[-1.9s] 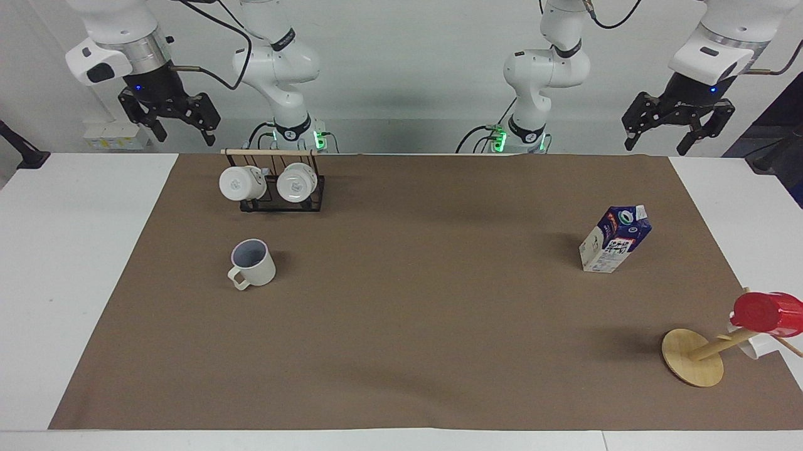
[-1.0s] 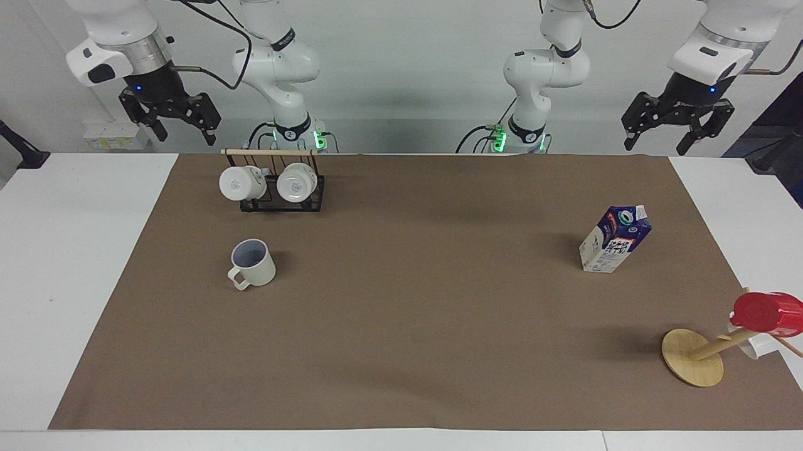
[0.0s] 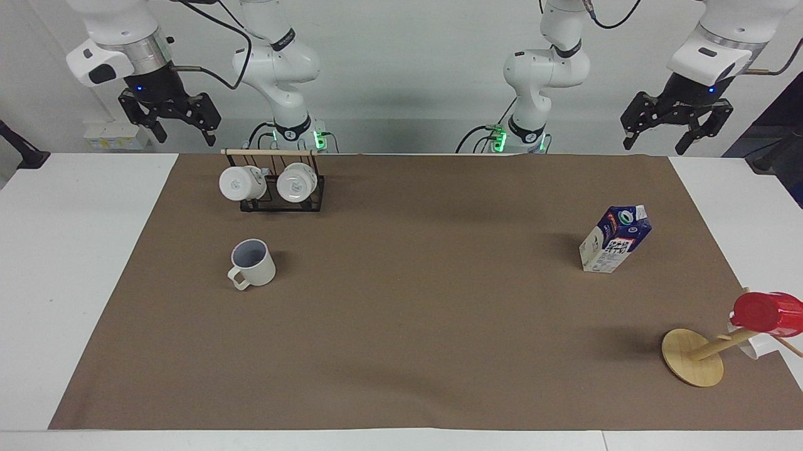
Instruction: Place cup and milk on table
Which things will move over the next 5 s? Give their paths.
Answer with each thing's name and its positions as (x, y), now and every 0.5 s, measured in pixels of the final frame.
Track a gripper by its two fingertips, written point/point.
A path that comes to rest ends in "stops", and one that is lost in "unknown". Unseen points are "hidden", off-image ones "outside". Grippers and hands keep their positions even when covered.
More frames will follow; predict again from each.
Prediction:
white mug with dark interior: (252, 263) (252, 263) (252, 263) (252, 263) (252, 263) (252, 263) (252, 263) (262, 260) (296, 252) (320, 246) (362, 242)
robot's right gripper: (164, 139)/(210, 143) (180, 160)/(225, 164) (226, 214)/(267, 216) (242, 242)/(279, 243) (247, 252)/(284, 252) (251, 256)/(285, 256) (266, 259)/(272, 259) (276, 258)/(278, 258) (305, 245)/(307, 245) (352, 233)/(353, 233) (387, 233)/(388, 233)

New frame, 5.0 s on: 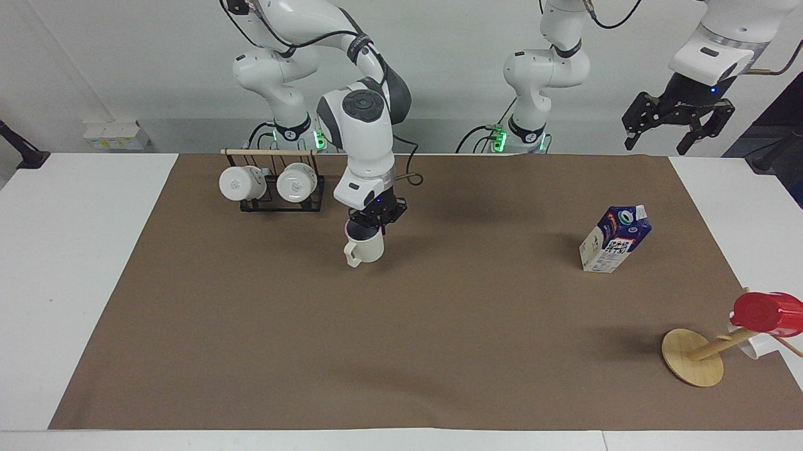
white mug with dark interior: (364, 242) (394, 245) stops
robot's left gripper: (631, 147)/(680, 151) (631, 147)/(680, 151) (631, 147)/(680, 151) (631, 147)/(680, 151) (631, 147)/(680, 151) (631, 147)/(680, 151) (632, 147)/(680, 151) (646, 164)/(693, 167) (642, 197)/(684, 199) (627, 218)/(668, 220) (616, 224)/(654, 226)
robot's right gripper: (387, 233)/(389, 233) (407, 236)/(409, 236) (407, 240)/(408, 240) (411, 239)/(412, 239) (405, 241)/(417, 238) (400, 242)/(420, 237) (380, 227)/(415, 219) (314, 206)/(353, 205) (253, 198)/(292, 203) (221, 170)/(263, 176) (180, 140)/(223, 149)

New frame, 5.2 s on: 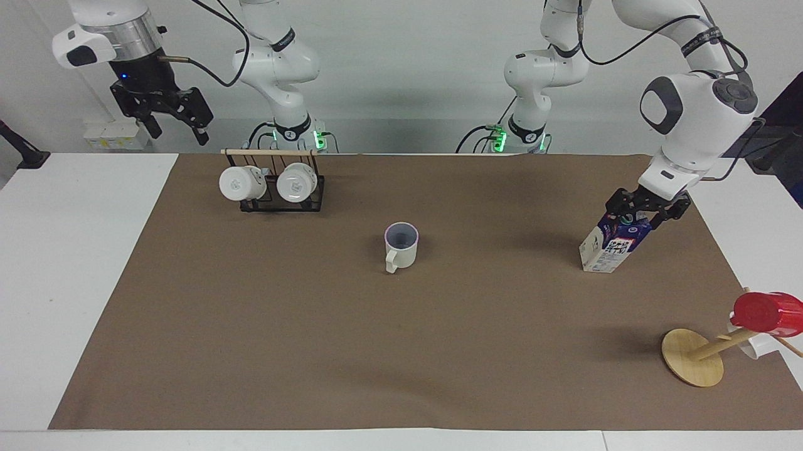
blue and white milk carton: (615, 239) (616, 239) (614, 242) (586, 244) (501, 250) (480, 251) (457, 251) stops
robot's left gripper: (613, 224)/(652, 227) (616, 228)/(640, 229) (611, 226)/(631, 228) (541, 224)/(561, 226) (491, 235)/(511, 236) (464, 239)/(483, 240) (448, 237)/(467, 238) (438, 231)/(475, 234) (484, 199)/(525, 201) (557, 185)/(600, 189) (607, 155)/(654, 159)
robot's right gripper: (159, 136)/(203, 143) (161, 135)/(206, 140) (169, 132)/(214, 137) stops

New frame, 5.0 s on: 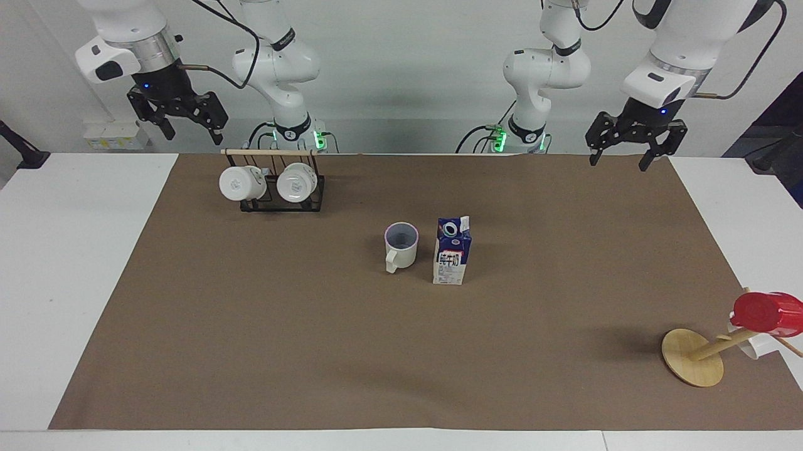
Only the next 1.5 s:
robot's left gripper: (607, 154)/(654, 158) (630, 147)/(678, 149) stops

